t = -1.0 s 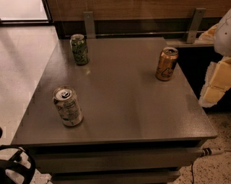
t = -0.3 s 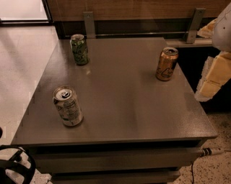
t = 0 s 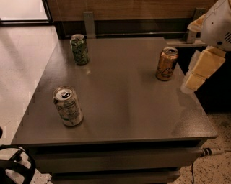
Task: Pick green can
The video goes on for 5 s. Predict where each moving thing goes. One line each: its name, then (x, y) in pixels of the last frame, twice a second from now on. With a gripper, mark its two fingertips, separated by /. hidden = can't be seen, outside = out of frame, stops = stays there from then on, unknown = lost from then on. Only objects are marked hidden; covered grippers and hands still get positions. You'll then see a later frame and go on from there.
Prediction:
robot gripper: (185, 90)/(188, 28) (154, 84)/(166, 25) (133, 79)/(152, 27) (119, 71)/(145, 28) (113, 68)/(140, 29) (105, 69)/(132, 32) (93, 70)/(120, 36) (85, 70)/(111, 39) (80, 67)/(107, 38) (75, 64)/(102, 36) (70, 63)/(97, 36)

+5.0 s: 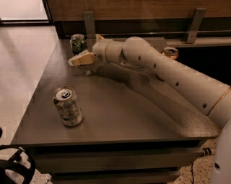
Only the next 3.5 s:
green can: (79, 50) (78, 50) (76, 51) (75, 51) (73, 51) (72, 48) (71, 40) (70, 28)
robot gripper: (70, 63)/(97, 36) (68, 56)/(84, 39) (67, 53)/(79, 41) (67, 52)/(77, 41) (65, 52)/(76, 41) (64, 49)/(75, 38) (64, 42)/(74, 30) (64, 31)/(74, 17)

